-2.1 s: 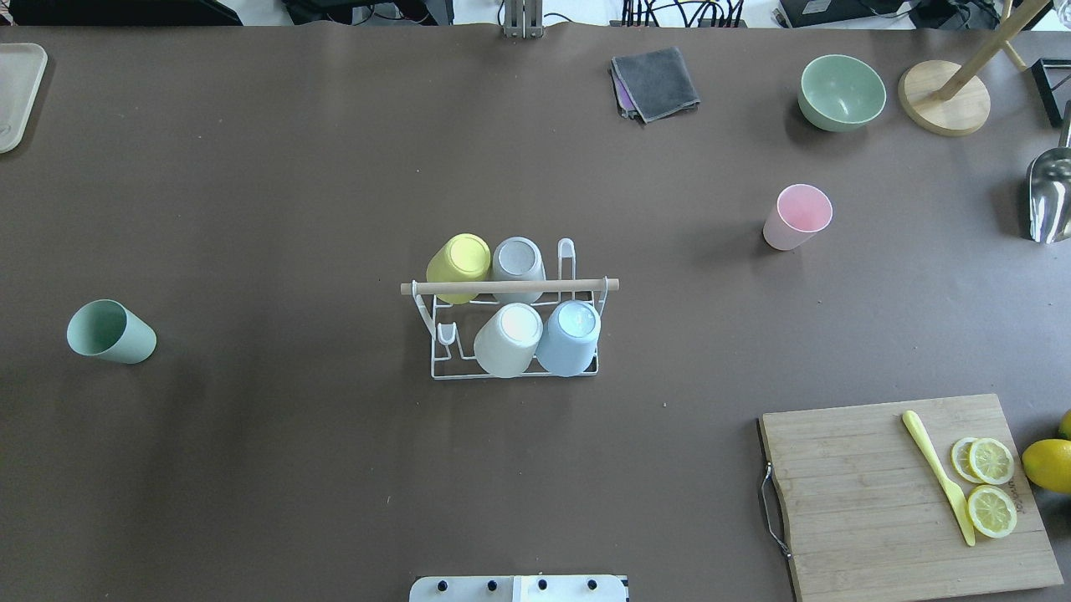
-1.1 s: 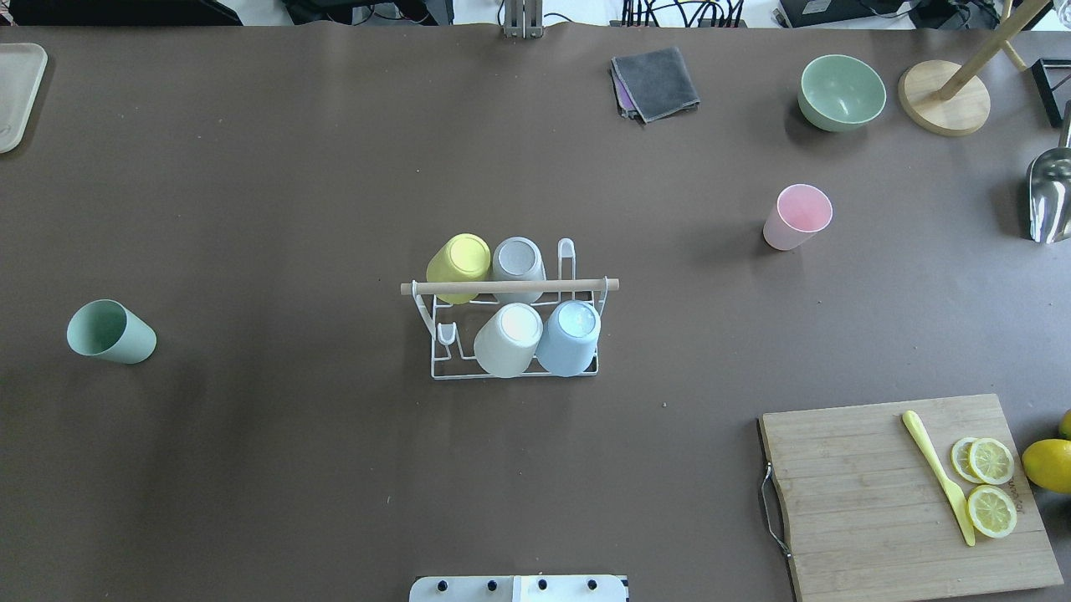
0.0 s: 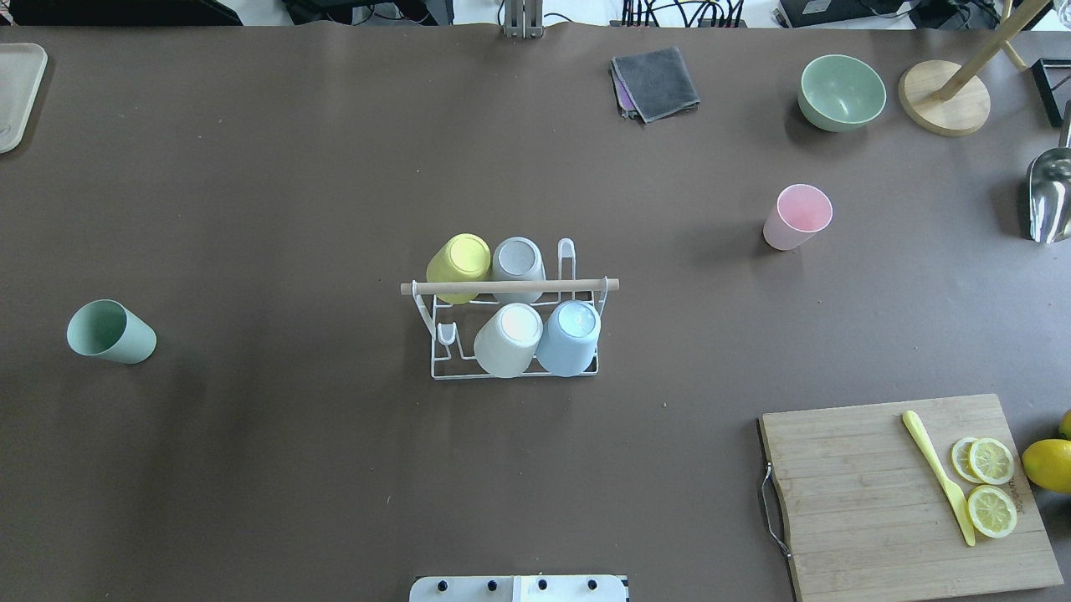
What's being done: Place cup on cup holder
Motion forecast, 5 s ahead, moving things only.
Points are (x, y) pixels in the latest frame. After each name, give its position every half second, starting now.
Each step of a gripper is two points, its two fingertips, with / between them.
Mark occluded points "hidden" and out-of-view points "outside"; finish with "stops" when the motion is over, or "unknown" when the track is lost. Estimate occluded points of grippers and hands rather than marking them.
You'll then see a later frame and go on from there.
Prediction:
robot's left gripper: outside outside outside outside outside outside outside outside/(61, 168) (39, 206)/(102, 214) (40, 212)/(102, 221) (60, 226)/(121, 228)
robot's right gripper: outside outside outside (1002, 230)/(1060, 189) (924, 230)/(974, 183) (860, 226)/(904, 180) (803, 216)/(842, 170) (770, 207)/(800, 158) (757, 225)/(781, 173) (758, 239)/(778, 187) (759, 252)/(776, 200)

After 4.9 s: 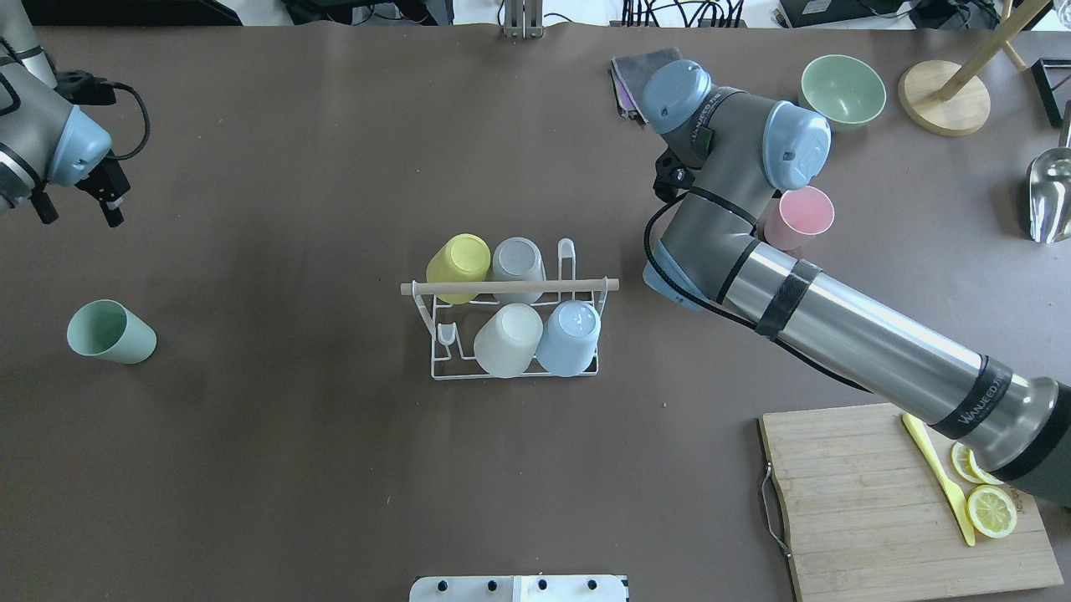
pink cup: (800, 219) (800, 219) (800, 219) (800, 219) (802, 220) (805, 222) (808, 224) (812, 224) (816, 224) (819, 223) (825, 216)
robot's left gripper: (52, 220)/(114, 224) (85, 245)/(144, 246) (113, 282)/(172, 286) (112, 309)/(168, 317) (99, 322)/(154, 335) (102, 329)/(157, 343) (107, 335)/(160, 350) (103, 336)/(156, 355) (103, 338)/(155, 357) (102, 339)/(155, 359) (105, 345)/(157, 366)
robot's right gripper: (759, 250)/(777, 198) (762, 254)/(777, 202) (772, 250)/(780, 198) (779, 249)/(784, 198) (784, 252)/(789, 200) (788, 253)/(792, 202) (791, 255)/(795, 204) (795, 255)/(800, 204) (798, 256)/(802, 206) (805, 251)/(808, 213) (810, 245)/(812, 207)

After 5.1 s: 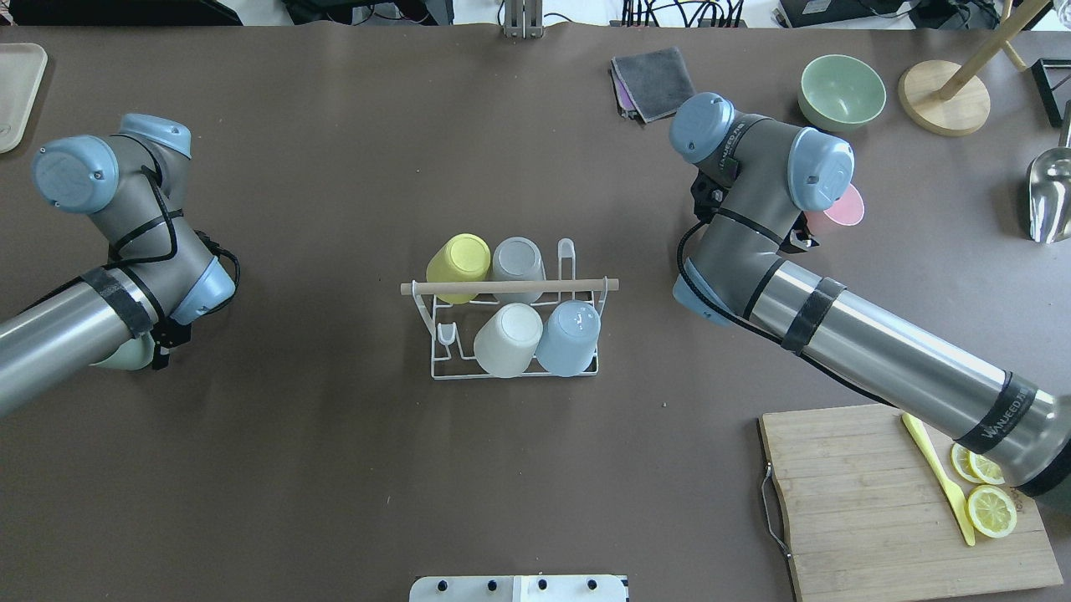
pink cup: (827, 214) (842, 197) (857, 181) hidden (820, 174) (816, 161) (809, 145) (800, 124) (791, 113) (750, 121) (671, 153)
mint green cup: (112, 339) (111, 339) (110, 339) (109, 339) (99, 337) (69, 302) (37, 255) (23, 202) hidden (198, 122) (225, 130)
robot's left gripper: (104, 346)/(156, 367) (100, 345)/(152, 368) (97, 344)/(148, 368) (97, 345)/(146, 368) (97, 347)/(133, 364) (76, 328)/(110, 348) (33, 262)/(69, 283) (46, 185)/(78, 211) (151, 137)/(186, 162) (235, 104)/(269, 127) (246, 104)/(273, 129)
robot's right gripper: (813, 242)/(815, 204) (820, 228)/(825, 189) (834, 210)/(847, 172) (811, 196)/(827, 161) (789, 199)/(803, 168) (779, 187)/(788, 156) (775, 170)/(778, 135) (759, 143)/(765, 105) (763, 121)/(776, 81) (712, 125)/(727, 87) (633, 156)/(647, 114)

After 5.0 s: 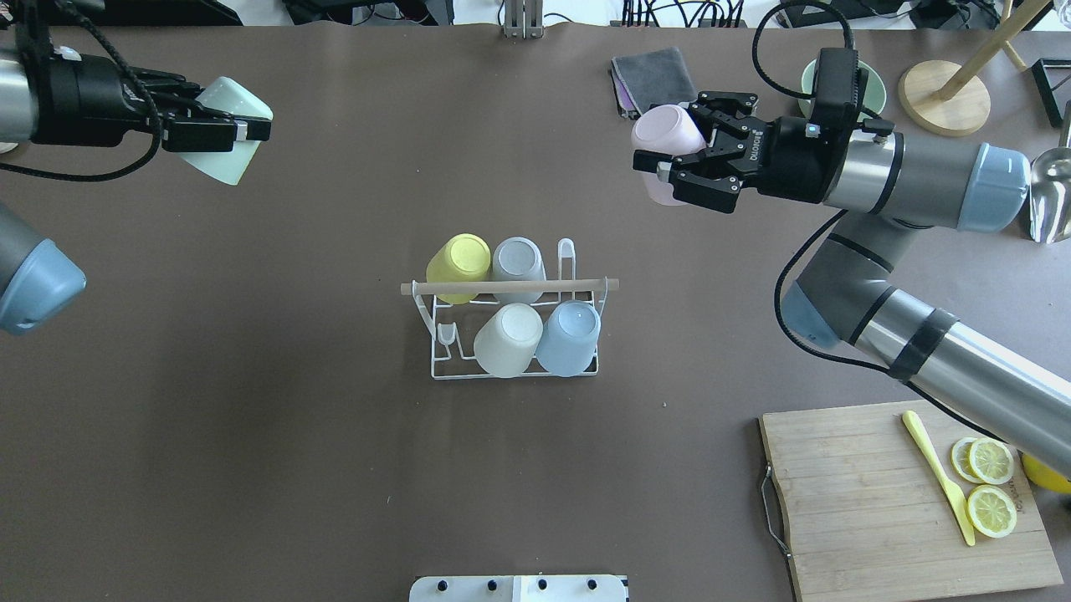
pink cup: (669, 154) (635, 170) (603, 183) (582, 184) (574, 187) (561, 206) (555, 215) (554, 220) (555, 227) stops
mint green cup: (226, 130) (302, 139) (371, 219) (415, 262) (442, 280) (442, 301) stops
robot's left gripper: (246, 104)/(273, 128) (310, 97)/(344, 128) (387, 187)/(427, 224) (415, 223)/(457, 259) (446, 240)/(488, 277) (443, 258)/(486, 294) (441, 268)/(483, 303) (440, 269)/(482, 303) (441, 268)/(482, 302) (441, 270)/(482, 304) (440, 261)/(482, 295)
robot's right gripper: (632, 156)/(646, 114) (598, 177)/(609, 131) (572, 201)/(578, 156) (551, 199)/(555, 153) (547, 205)/(548, 157) (533, 226)/(534, 178) (527, 236)/(528, 189) (527, 238)/(528, 192) (529, 247)/(529, 200) (531, 252)/(531, 205) (536, 253)/(536, 203)

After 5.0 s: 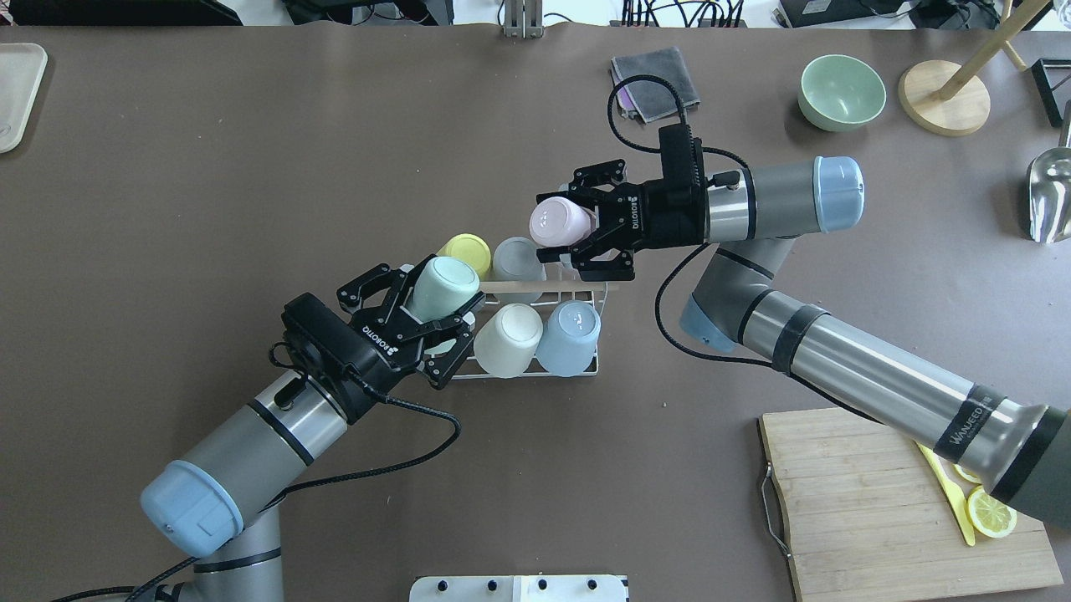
pink cup: (562, 231) (568, 256) stops
mint green cup: (440, 301) (440, 297) (442, 292) (444, 288) (444, 292) (446, 303) (448, 324) (447, 331) stops
robot's left gripper: (440, 261)/(482, 295) (440, 257)/(482, 291) (446, 254)/(488, 288) (443, 247)/(485, 280) (443, 253)/(484, 285) (444, 262)/(485, 294) (432, 274)/(483, 318) (422, 256)/(478, 302) (393, 182)/(453, 233) (301, 108)/(364, 153) (218, 150)/(277, 191)
robot's right gripper: (536, 253)/(536, 202) (545, 255)/(545, 191) (550, 243)/(551, 180) (572, 196)/(577, 137) (593, 152)/(611, 106) (638, 146)/(669, 115) (684, 138)/(728, 117) (736, 130)/(786, 113) (846, 133)/(905, 127) (1004, 156)/outside outside

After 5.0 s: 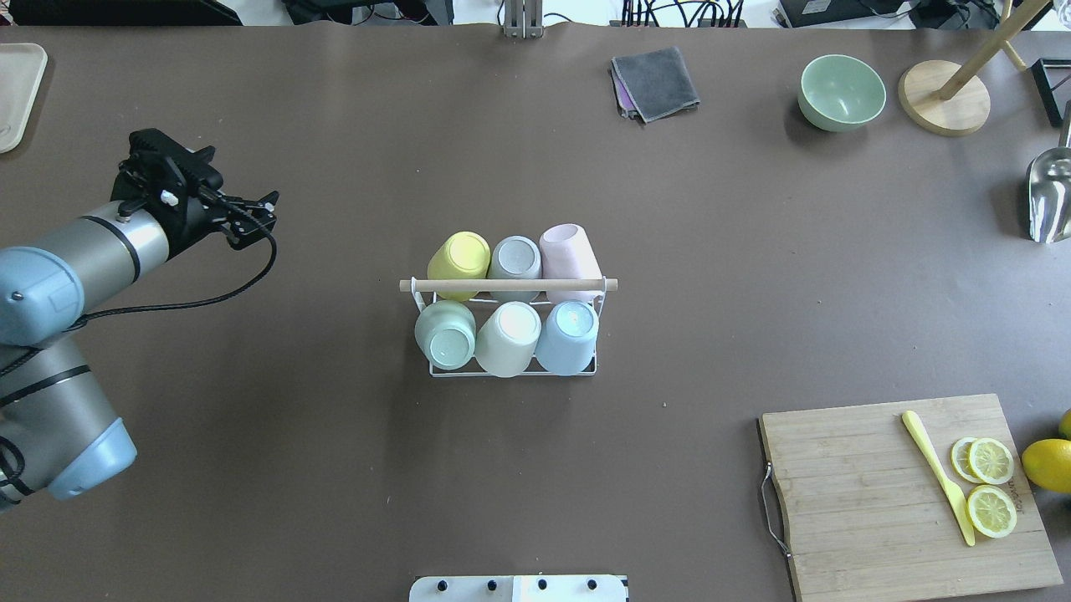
robot's left gripper: (215, 151)/(274, 192) (48, 179)/(110, 208) outside outside outside outside outside outside stops

